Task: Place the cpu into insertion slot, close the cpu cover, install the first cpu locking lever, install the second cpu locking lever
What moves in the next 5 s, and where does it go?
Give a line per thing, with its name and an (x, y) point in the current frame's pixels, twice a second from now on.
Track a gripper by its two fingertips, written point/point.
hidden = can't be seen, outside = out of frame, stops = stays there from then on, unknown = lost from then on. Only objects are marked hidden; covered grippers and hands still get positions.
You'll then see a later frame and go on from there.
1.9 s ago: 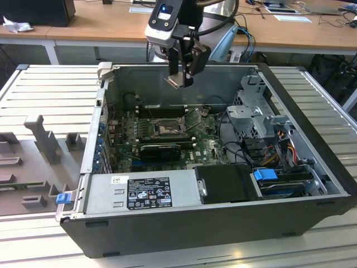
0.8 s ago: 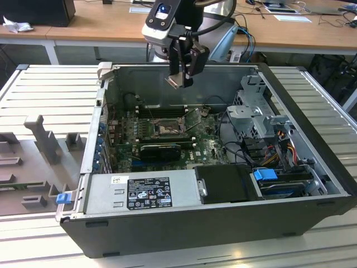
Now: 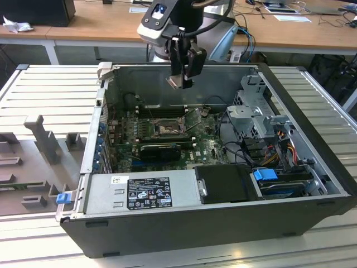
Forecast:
silver CPU chip: (180, 82) (180, 85) (179, 88) (178, 89) (177, 92) (177, 96) (176, 102) (176, 106) (176, 108) (175, 112) (175, 114)
gripper: (186, 87)/(176, 77) (185, 92)/(177, 80) (182, 95)/(176, 83) (180, 96)/(175, 84) (179, 98)/(176, 86) (178, 104)/(176, 92) (177, 109)/(176, 97) (177, 112)/(176, 100) (176, 115)/(175, 103) (176, 118)/(175, 106) (176, 121)/(176, 109)

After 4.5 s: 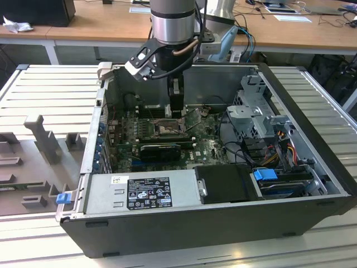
silver CPU chip: (175, 112) (175, 114) (175, 116) (174, 117) (173, 118) (172, 120) (171, 121) (170, 123) (170, 125) stops
gripper: (176, 118)/(175, 106) (176, 121)/(176, 109) (176, 123)/(174, 111) (176, 125)/(174, 113) (175, 126)/(173, 115) (174, 125)/(172, 114) (171, 127)/(170, 116) (171, 129)/(169, 118) (170, 132)/(169, 121) stops

